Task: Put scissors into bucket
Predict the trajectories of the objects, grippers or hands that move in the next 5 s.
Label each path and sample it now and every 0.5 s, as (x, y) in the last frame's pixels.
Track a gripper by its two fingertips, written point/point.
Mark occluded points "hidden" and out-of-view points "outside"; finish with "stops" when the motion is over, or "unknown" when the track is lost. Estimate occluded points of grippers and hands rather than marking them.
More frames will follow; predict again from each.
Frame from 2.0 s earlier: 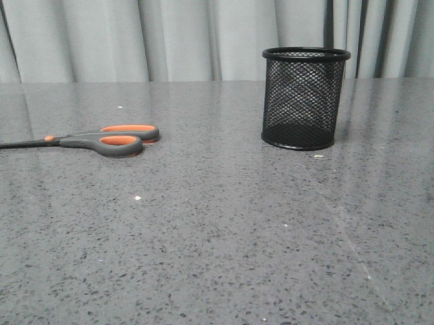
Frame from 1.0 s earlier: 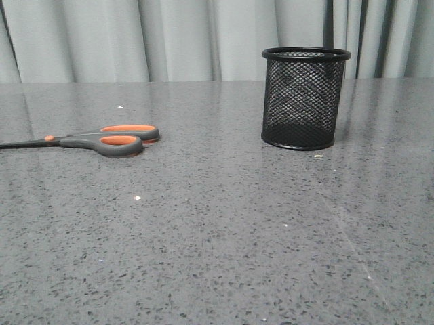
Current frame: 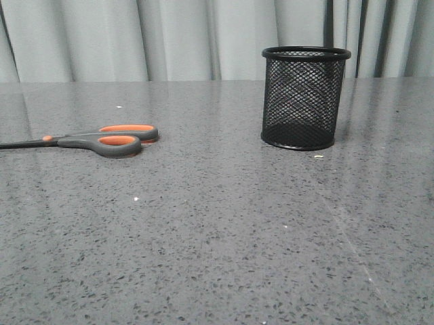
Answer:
robot's left gripper: outside outside outside outside outside (42, 90)/(30, 102) (59, 122)/(46, 134) (62, 134)/(48, 146) (72, 128)/(60, 140) (71, 129)/(61, 140) (77, 132)/(70, 139)

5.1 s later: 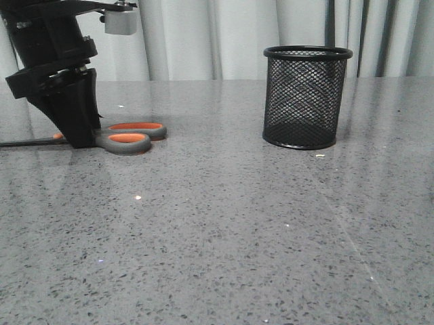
grey and orange scissors: (98, 138) (92, 130) (75, 57) hidden hidden hidden hidden hidden hidden hidden hidden
robot's left gripper: (77, 132)/(70, 139) (72, 129)/(67, 136) (47, 56)/(41, 63) outside outside outside outside outside outside outside outside

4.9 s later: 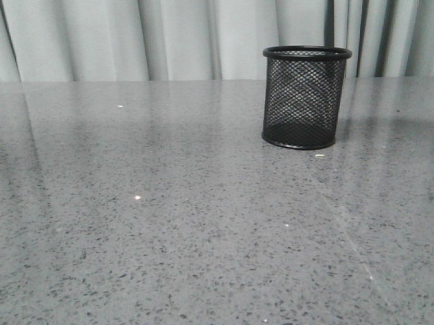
grey and orange scissors: hidden (320, 12) (321, 24) (326, 31) (330, 39) (331, 53) stops

